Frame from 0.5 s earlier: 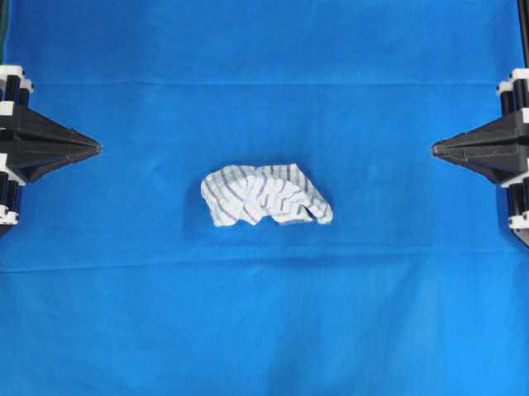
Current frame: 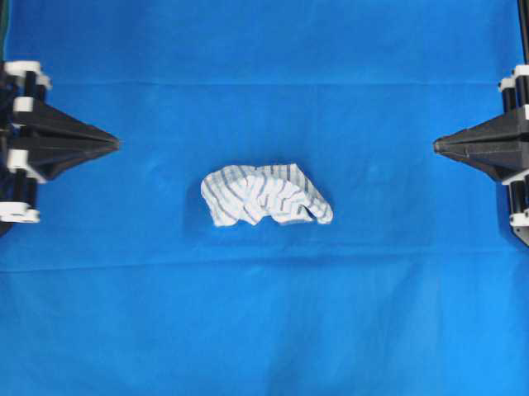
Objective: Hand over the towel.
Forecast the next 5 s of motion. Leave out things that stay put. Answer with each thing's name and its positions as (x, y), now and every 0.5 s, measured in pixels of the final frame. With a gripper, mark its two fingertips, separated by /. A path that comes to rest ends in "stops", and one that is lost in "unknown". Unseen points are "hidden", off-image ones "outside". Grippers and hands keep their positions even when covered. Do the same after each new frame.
blue-striped white towel: (264, 195) (265, 195) (266, 195) (268, 195) (276, 196) (284, 197) (285, 197) (275, 209) (249, 212) (237, 209) (253, 201)
robot's left gripper: (107, 137)/(106, 142) (215, 138)/(214, 204) (246, 175)/(246, 230) (247, 197)/(247, 204) (264, 166)/(264, 176) (253, 167)/(252, 177) (252, 168)/(252, 178) (253, 167)/(252, 178) (251, 169)/(250, 179) (250, 169)/(249, 179) (250, 138)/(244, 209)
robot's right gripper: (431, 167)/(429, 147) (429, 168)/(427, 148) (422, 171)/(419, 152) (421, 172)/(419, 152) (421, 172)/(419, 152) (421, 172)/(419, 152) (397, 186)/(393, 148) (307, 251)/(296, 176) (238, 269)/(230, 195) (235, 238)/(232, 212) (235, 238)/(232, 212)

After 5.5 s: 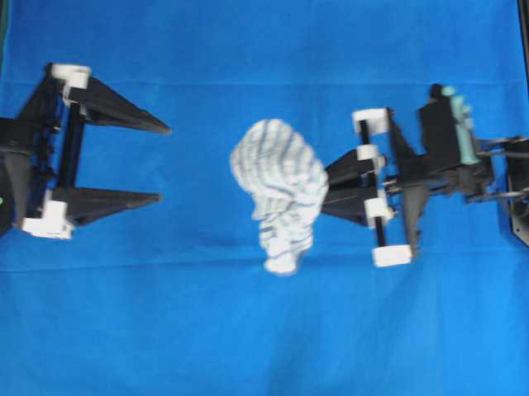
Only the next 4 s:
blue-striped white towel: (279, 189) (288, 185) (251, 190) (250, 204) (247, 204) stops
robot's left gripper: (166, 117)/(155, 203) (156, 115)/(145, 201) (157, 116)/(145, 201) (159, 117)/(148, 202) (162, 119)/(151, 203) (162, 119)/(151, 203) (162, 120)/(151, 204) (162, 121)/(152, 204) (73, 120)/(56, 203)
robot's right gripper: (283, 229)/(280, 202) (298, 220)/(294, 194) (251, 216)/(252, 196) (249, 223)/(250, 205) (247, 229)/(251, 186) (260, 217)/(263, 157) (334, 192)/(332, 118) (348, 188)/(346, 116) (447, 177)/(442, 102)

